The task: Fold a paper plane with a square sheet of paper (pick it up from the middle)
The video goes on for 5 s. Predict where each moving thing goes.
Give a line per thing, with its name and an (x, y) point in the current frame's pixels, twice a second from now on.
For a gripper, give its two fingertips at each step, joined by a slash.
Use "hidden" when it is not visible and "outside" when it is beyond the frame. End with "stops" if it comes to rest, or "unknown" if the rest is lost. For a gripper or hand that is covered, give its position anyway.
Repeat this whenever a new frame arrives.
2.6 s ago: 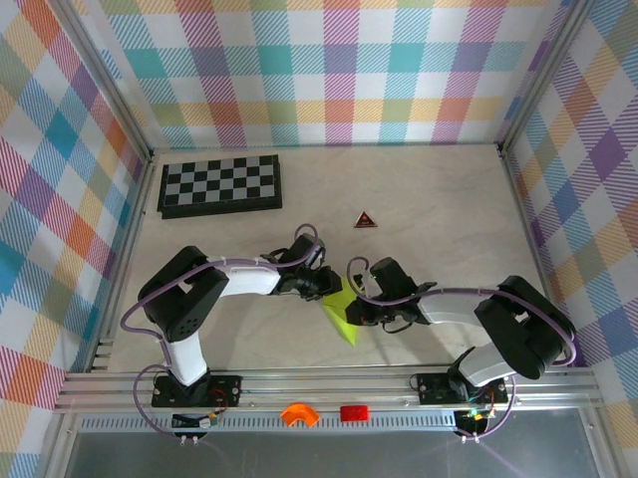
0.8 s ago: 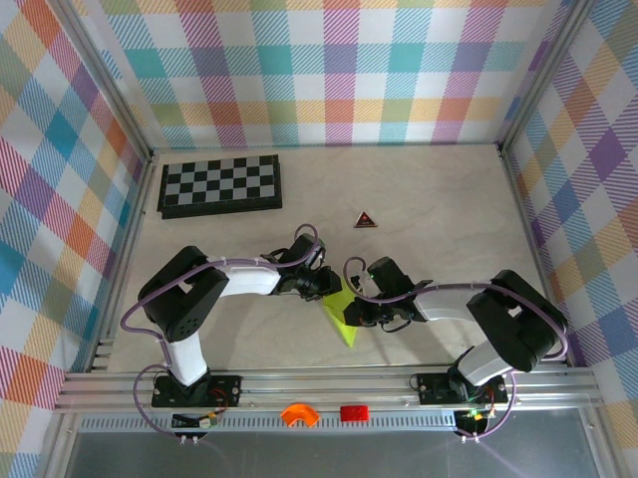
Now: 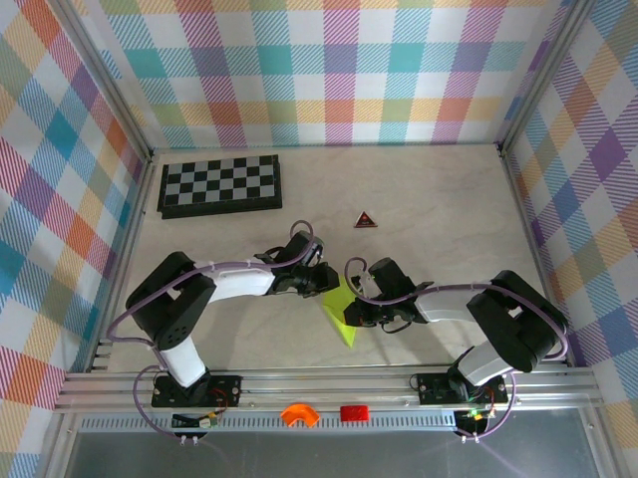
robot's left gripper: (333, 286)/(337, 284) (334, 291)/(339, 290) (335, 291)/(339, 290) (334, 287)/(339, 285) (329, 301)/(332, 300) (336, 311)/(338, 310) (328, 316)/(329, 315) (335, 314)/(337, 313) stops
robot's right gripper: (345, 321)/(346, 320) (345, 320)/(346, 320) (346, 321)/(347, 320) (345, 321)/(346, 321) (345, 320)/(346, 320) (346, 318)/(347, 318) (346, 318)/(347, 318) (345, 318)/(347, 318) (348, 306)/(359, 307) (341, 331)/(342, 331) (356, 342)/(356, 342)

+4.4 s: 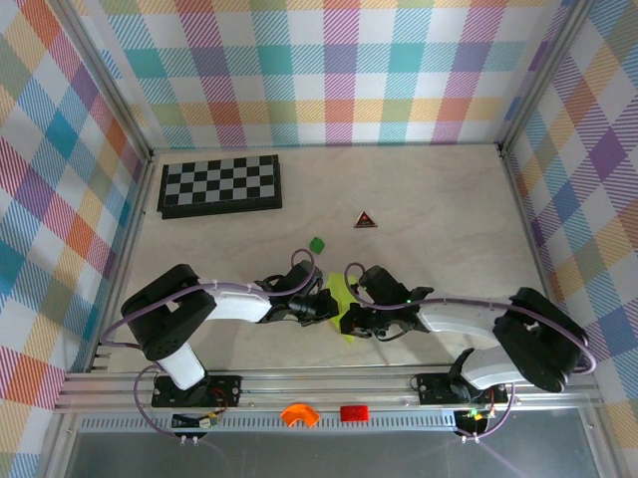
robot's left gripper: (336, 313)/(337, 313) (336, 314)/(337, 313) (336, 314)/(338, 313) (337, 313)/(338, 313) (338, 313)/(339, 313) (338, 313)/(339, 313) (338, 313)/(340, 313) (337, 313)/(338, 312) (336, 312)/(337, 311) (335, 314)/(336, 314) (324, 303)/(324, 302)
robot's right gripper: (342, 330)/(342, 330) (353, 341)/(354, 341) (342, 323)/(343, 323) (342, 329)/(343, 329) (343, 330)/(344, 330) (340, 334)/(341, 334) (351, 348)/(353, 349) (351, 326)/(352, 326) stops

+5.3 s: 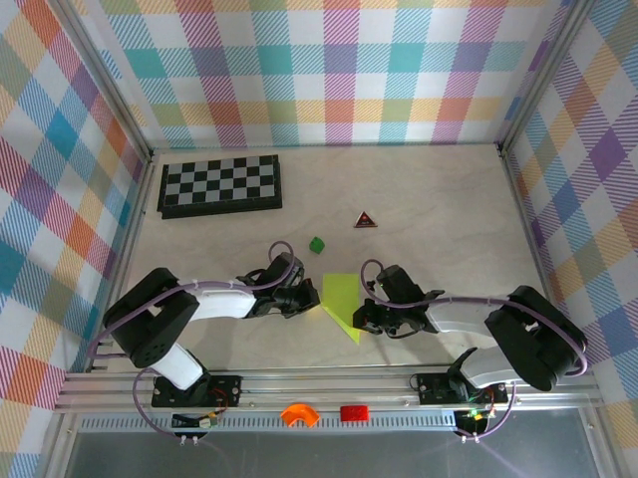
robot's left gripper: (316, 301)/(317, 300) (326, 297)/(328, 296) (326, 304)/(326, 303) (326, 303)/(326, 303) (324, 303)/(324, 303) (318, 303)/(320, 302) (343, 318)/(345, 318) (340, 318)/(341, 317) (339, 317)/(340, 317) (327, 306)/(333, 304) (309, 298)/(316, 294)
robot's right gripper: (354, 325)/(355, 325) (355, 324)/(355, 324) (349, 314)/(352, 315) (340, 323)/(340, 323) (345, 326)/(347, 326) (352, 330)/(353, 331) (352, 330)/(353, 330) (354, 330)/(355, 331) (368, 342)/(370, 343) (362, 317)/(373, 318) (353, 313)/(356, 314)

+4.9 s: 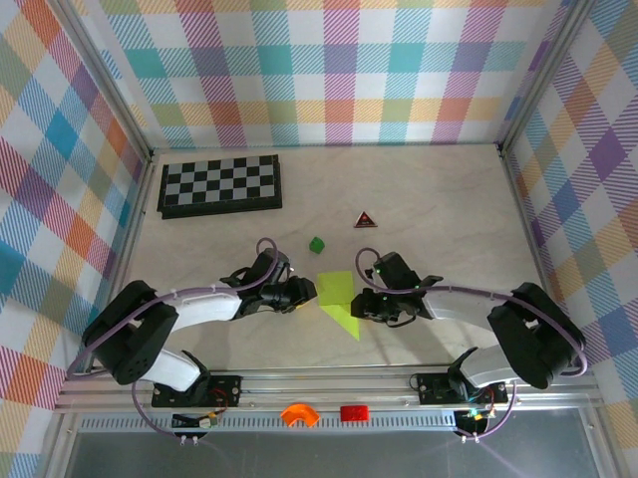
lime green paper sheet: (338, 300) (337, 298) (340, 299) (335, 299) (330, 299) (325, 299) stops
robot's left gripper: (308, 298)/(315, 294) (311, 301)/(323, 293) (322, 294)/(333, 287) (329, 289)/(336, 284) (325, 291)/(326, 291) (315, 286)/(317, 284) (318, 286)/(322, 283) stops
robot's right gripper: (353, 313)/(359, 314) (355, 308)/(355, 308) (360, 309)/(360, 309) (361, 310)/(362, 310) (364, 307)/(372, 309) (352, 317)/(363, 309) (338, 319)/(349, 306) (339, 319)/(346, 309) stops

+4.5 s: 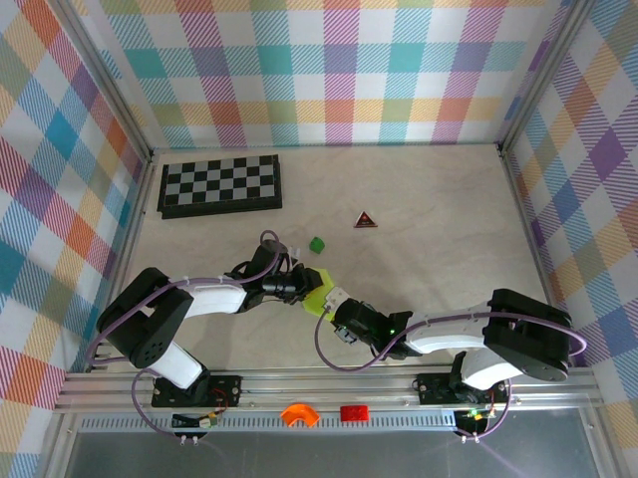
lime green paper sheet: (323, 297) (323, 296) (324, 296) (323, 296) (316, 298) stops
robot's left gripper: (320, 286)/(323, 283) (320, 286)/(323, 283) (320, 285)/(323, 283) (319, 286)/(323, 283) (308, 286)/(317, 280) (300, 283)/(305, 280) (307, 291)/(307, 290) (312, 289)/(312, 289) stops
robot's right gripper: (338, 316)/(344, 308) (341, 315)/(345, 311) (341, 314)/(343, 312) (342, 314)/(343, 313) (339, 317)/(340, 316) (323, 316)/(325, 315) stops

